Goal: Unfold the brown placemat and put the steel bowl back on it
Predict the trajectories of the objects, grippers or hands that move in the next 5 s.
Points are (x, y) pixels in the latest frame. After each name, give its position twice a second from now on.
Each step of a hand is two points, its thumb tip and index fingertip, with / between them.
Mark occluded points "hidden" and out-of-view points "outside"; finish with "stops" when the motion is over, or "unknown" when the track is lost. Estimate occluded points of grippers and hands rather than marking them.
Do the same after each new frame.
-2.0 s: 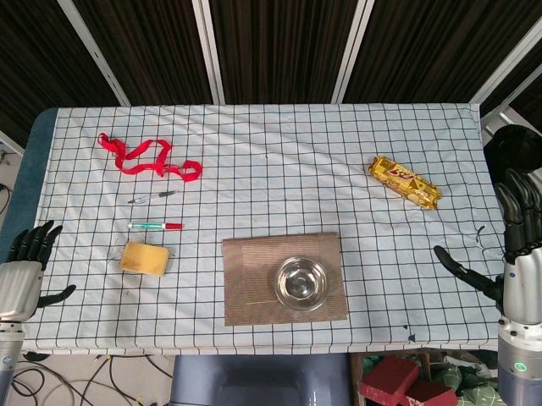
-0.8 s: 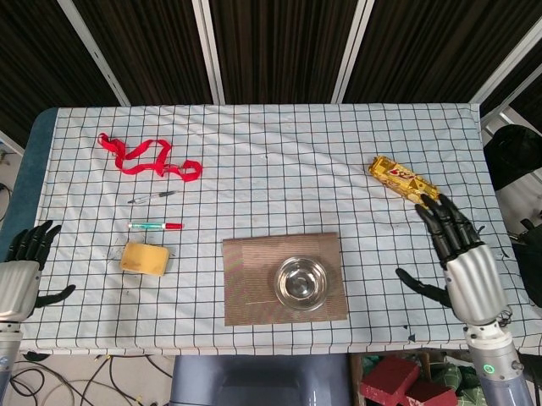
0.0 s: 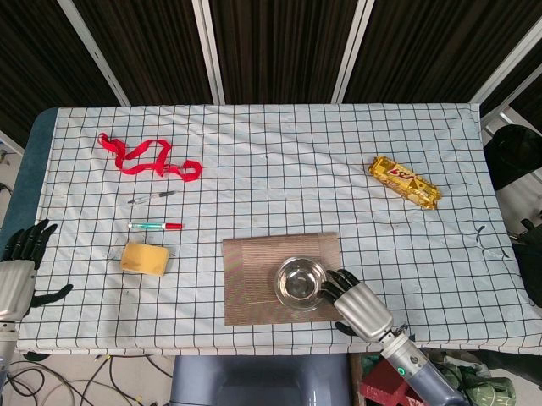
steel bowl: (302, 283) (302, 283) (306, 282) (316, 260) (369, 222) (417, 222) (431, 233) (433, 237) stops
left hand: (72, 286)/(57, 225) (71, 285)/(55, 224) (70, 284)/(53, 223) (70, 285)/(54, 223) (70, 285)/(54, 224) (71, 286)/(54, 225) (69, 286)/(52, 224) (72, 285)/(53, 223) (72, 283)/(50, 222) stops
right hand: (335, 324)/(318, 294) (319, 316)/(307, 289) (313, 308)/(303, 286) (323, 283)/(316, 268) (371, 248)/(369, 234) (414, 244)/(418, 233) (433, 255)/(437, 228) (421, 272)/(421, 227) (372, 294)/(360, 258) (336, 315)/(317, 282) (331, 315)/(310, 281)

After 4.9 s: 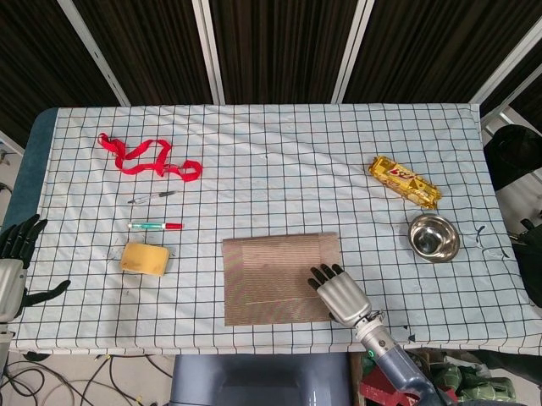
brown placemat: (284, 279) (284, 279) (284, 279) (283, 278) (282, 276) (281, 275) (280, 277) (279, 279) (277, 282) (277, 280) (277, 255)
right hand: (330, 315)/(309, 281) (333, 318)/(313, 283) (333, 317)/(315, 284) (330, 312)/(315, 287) (329, 307)/(316, 284) (334, 302)/(321, 277) (330, 300)/(320, 280) (322, 304)/(313, 288) (313, 293)/(311, 282) (296, 241)/(298, 226) (310, 193)/(314, 181)

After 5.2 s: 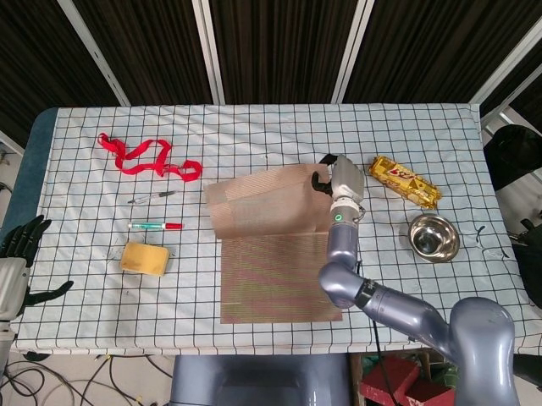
left hand: (72, 282)/(51, 221) (73, 283)/(53, 221) (74, 284)/(55, 222) (75, 286)/(58, 225) (86, 291)/(77, 230) (130, 301)/(145, 247) (198, 313)/(236, 273) (220, 315)/(255, 287) (225, 319)/(261, 291) (230, 320)/(262, 293) (235, 318)/(260, 296)
right hand: (315, 173)/(320, 162) (302, 176)/(314, 150) (301, 197)/(319, 144) (351, 230)/(361, 171) (419, 265)/(427, 205) (448, 273)/(462, 214) (453, 268)/(470, 208) stops

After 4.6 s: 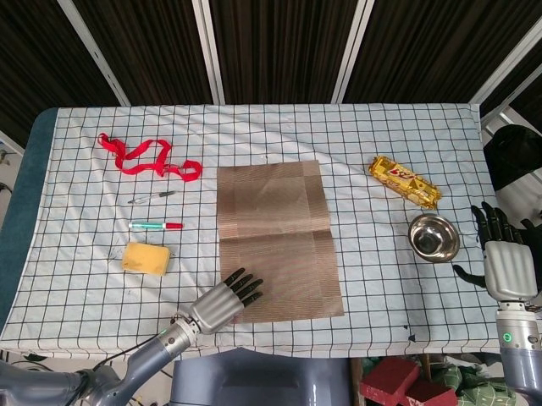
brown placemat: (276, 244) (277, 243) (277, 242) (277, 242) (275, 247) (269, 262) (256, 272) (247, 260) (244, 244) (240, 233) (228, 232)
left hand: (231, 320)/(262, 293) (236, 317)/(259, 297) (238, 315)/(257, 296) (236, 312)/(253, 294) (234, 315)/(250, 299) (227, 330)/(242, 317) (199, 323)/(212, 312) (182, 271)/(193, 261) (183, 226)/(192, 216) (183, 201)/(190, 191) (177, 192)/(185, 180)
right hand: (454, 266)/(473, 206) (453, 266)/(471, 207) (452, 268)/(470, 208) (451, 269)/(468, 209) (452, 269)/(469, 209) (453, 268)/(472, 208) (453, 269)/(470, 209) (450, 271)/(465, 211) stops

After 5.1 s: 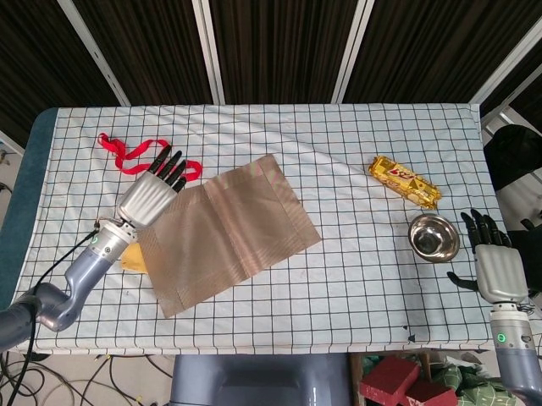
left hand: (175, 195)/(185, 179) (131, 228)/(132, 182) (84, 259)/(66, 201) (64, 267)/(36, 209) (66, 261)/(35, 203) (67, 258)/(35, 200) stops
right hand: (448, 273)/(462, 213) (444, 272)/(458, 211) (430, 264)/(438, 205) (380, 250)/(366, 195) (332, 242)/(306, 199) (315, 239)/(289, 203) (312, 238)/(285, 204) (309, 240)/(282, 208) (306, 243)/(279, 212) (305, 244)/(279, 212) (298, 249)/(274, 219)

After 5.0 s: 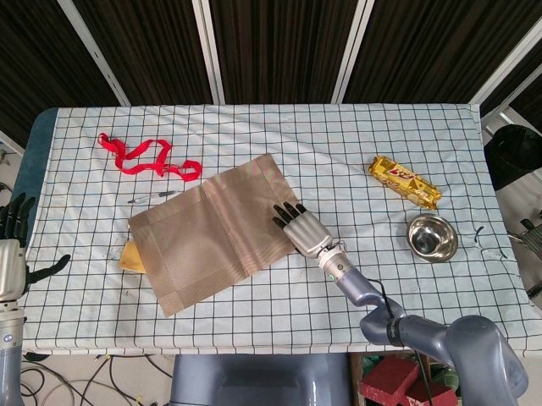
brown placemat: (222, 234) (222, 234) (224, 236) (240, 243) (262, 256) (268, 264) (268, 267) stops
left hand: (69, 255)/(35, 198) (71, 256)/(36, 198) (72, 258)/(38, 199) (74, 259)/(42, 201) (77, 262)/(47, 204) (78, 265)/(49, 207) stops
right hand: (298, 249)/(274, 219) (296, 247)/(279, 223) (297, 248)/(284, 228) (314, 261)/(301, 241) (335, 283)/(324, 263) (337, 303)/(329, 281) (333, 314)/(327, 291) (333, 319)/(324, 293) (340, 319)/(324, 282) (368, 289)/(360, 250) (408, 264)/(419, 227)

